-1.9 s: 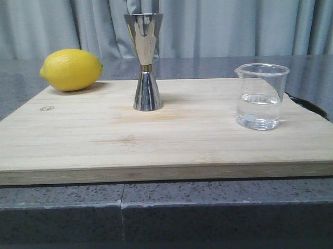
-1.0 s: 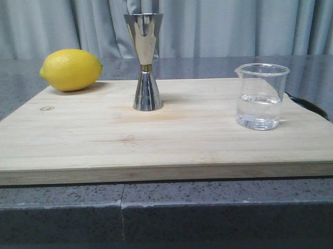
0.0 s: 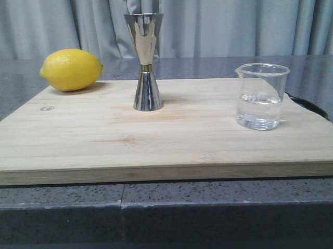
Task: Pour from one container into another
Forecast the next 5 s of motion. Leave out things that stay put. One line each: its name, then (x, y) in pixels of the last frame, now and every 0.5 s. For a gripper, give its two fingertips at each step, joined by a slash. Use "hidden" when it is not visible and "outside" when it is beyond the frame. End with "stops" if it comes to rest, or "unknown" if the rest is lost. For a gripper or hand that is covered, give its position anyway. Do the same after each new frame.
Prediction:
robot's left gripper: outside outside outside outside outside outside outside outside (93, 32)/(101, 30) (134, 67)/(146, 70) (147, 71)/(158, 74)

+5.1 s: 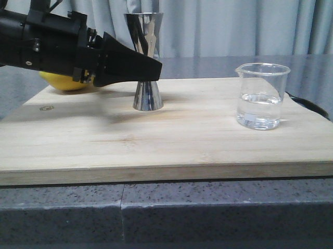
steel double-cone jigger: (146, 62) (147, 61) (149, 55) (152, 39) (154, 27) stops
robot's left gripper: (148, 69)/(160, 72) (161, 61)/(172, 65) (171, 42)/(177, 42) (175, 23)/(181, 19) (176, 14)/(182, 9) stops
robot's right gripper: outside outside outside outside outside outside (299, 10)/outside (274, 94)/(313, 78) (253, 105)/(296, 90) (231, 111)/(275, 99) (226, 114)/(267, 102)

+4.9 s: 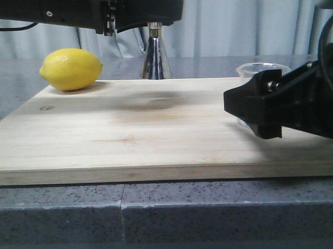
small clear glass beaker: (262, 96) (264, 95) (232, 27) hidden hidden hidden hidden hidden hidden hidden hidden
robot's right gripper: (225, 114)/(268, 101) (233, 112)/(261, 103) (201, 32)/(230, 29) outside outside outside outside outside outside outside outside

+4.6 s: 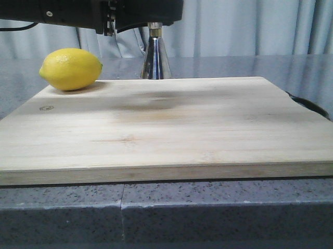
small clear glass beaker: hidden hidden hidden hidden hidden hidden hidden (296, 9) (255, 45) (242, 69) (242, 69)
robot's right gripper: outside outside outside outside outside outside outside (271, 21)/(297, 18) (229, 59)/(252, 56) (219, 84)/(241, 79) (215, 83)/(248, 75)

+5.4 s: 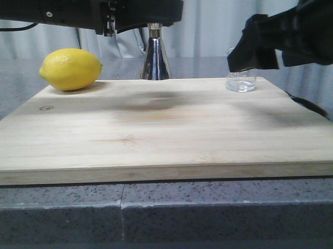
steel double-cone jigger: (154, 28) (153, 34) (153, 40) (152, 46) (152, 54) (152, 62) stops
robot's left gripper: (177, 15)/(182, 10) (177, 15)/(182, 10) (177, 15)/(182, 10) (175, 36)/(179, 37) (175, 45)/(179, 46) (175, 54)/(180, 56) (161, 64)/(171, 70) (80, 15)/(91, 20) outside stops
robot's right gripper: (232, 77)/(270, 68) (303, 57)/outside (329, 45)/outside (330, 46)/outside (331, 47)/outside (331, 47)/outside (331, 47)/outside outside outside outside outside

